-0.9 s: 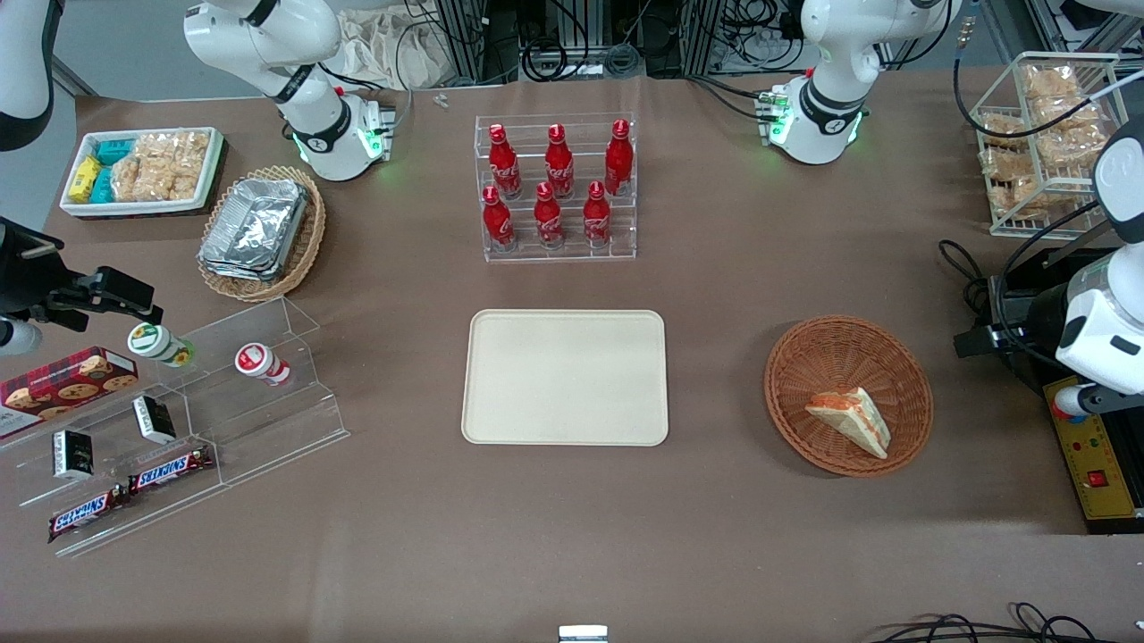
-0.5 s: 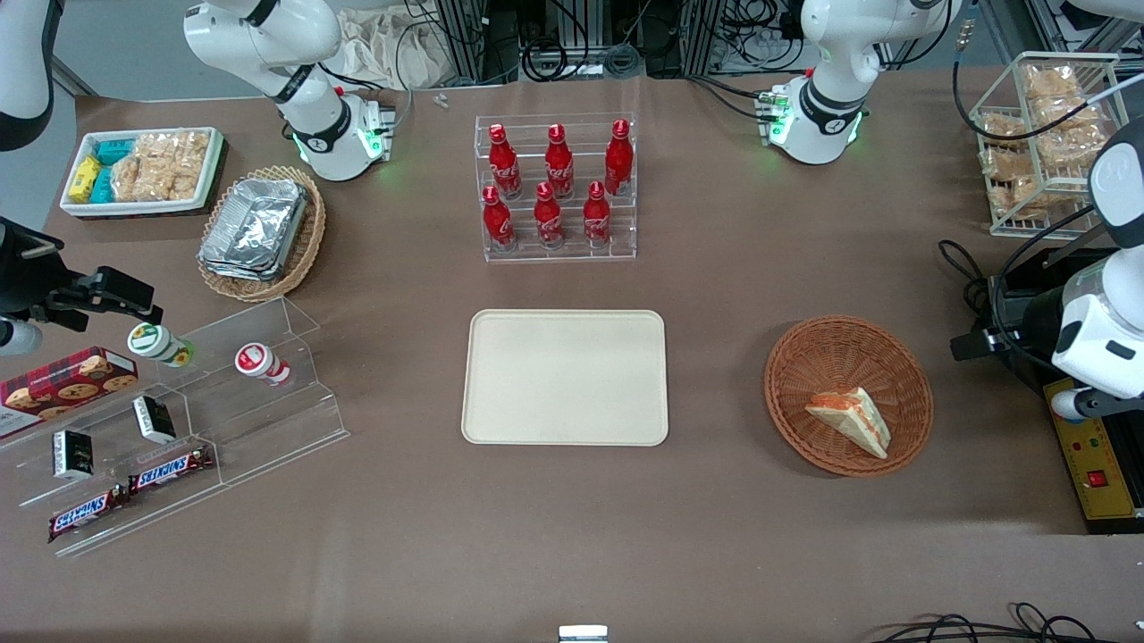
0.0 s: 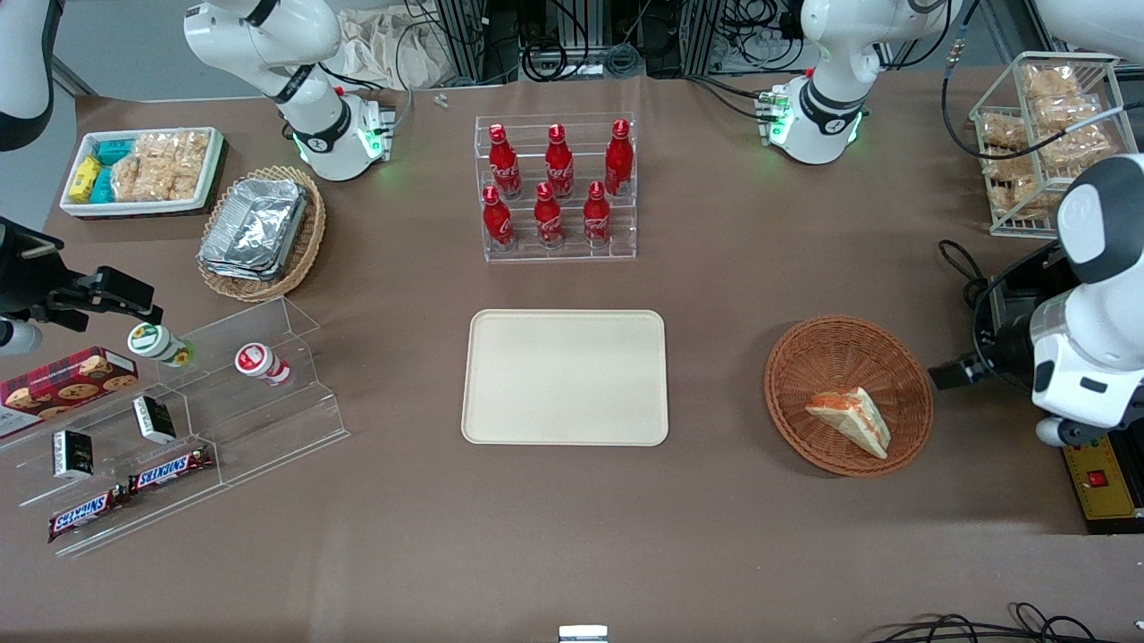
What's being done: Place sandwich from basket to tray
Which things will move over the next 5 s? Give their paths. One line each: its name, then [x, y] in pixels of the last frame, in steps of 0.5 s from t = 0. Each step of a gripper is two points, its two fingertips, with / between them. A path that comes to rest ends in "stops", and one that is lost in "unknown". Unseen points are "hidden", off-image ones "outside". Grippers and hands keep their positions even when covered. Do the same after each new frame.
wrapped triangular sandwich: [853, 420] [853, 420] [853, 420] [853, 420] [853, 420] [853, 420] [844, 419] [821, 396] [799, 374] [778, 354] hidden
gripper: [939, 388]/[994, 361] [893, 427]/[933, 390] [875, 438]/[907, 398] [862, 451]/[888, 408] [857, 449]/[883, 407] [848, 449]/[873, 409] [851, 440]/[861, 421] [874, 433]/[882, 418] [886, 392]/[895, 384] [768, 373]/[779, 367] [649, 375]/[659, 373]

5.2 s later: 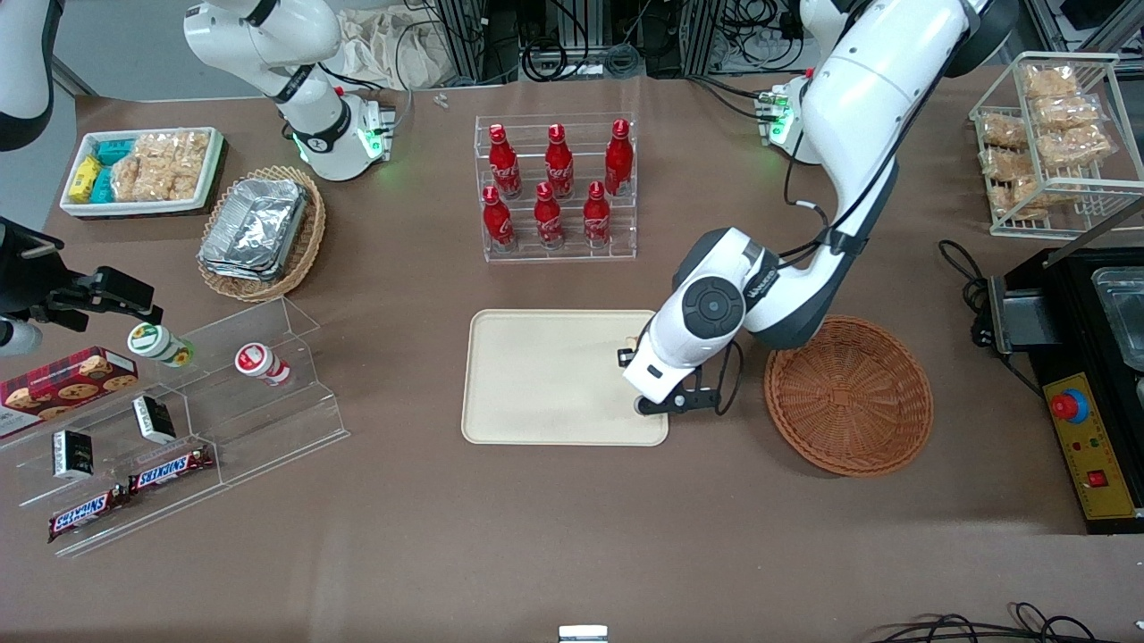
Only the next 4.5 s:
gripper: [643, 370]/[653, 369] [636, 354]/[644, 354] [636, 362]/[649, 363] [619, 374]/[666, 377] [701, 409]/[755, 396] [804, 386]/[859, 362] [860, 348]/[916, 324] [904, 338]/[960, 314] [924, 338]/[979, 314] [938, 325]/[995, 303]

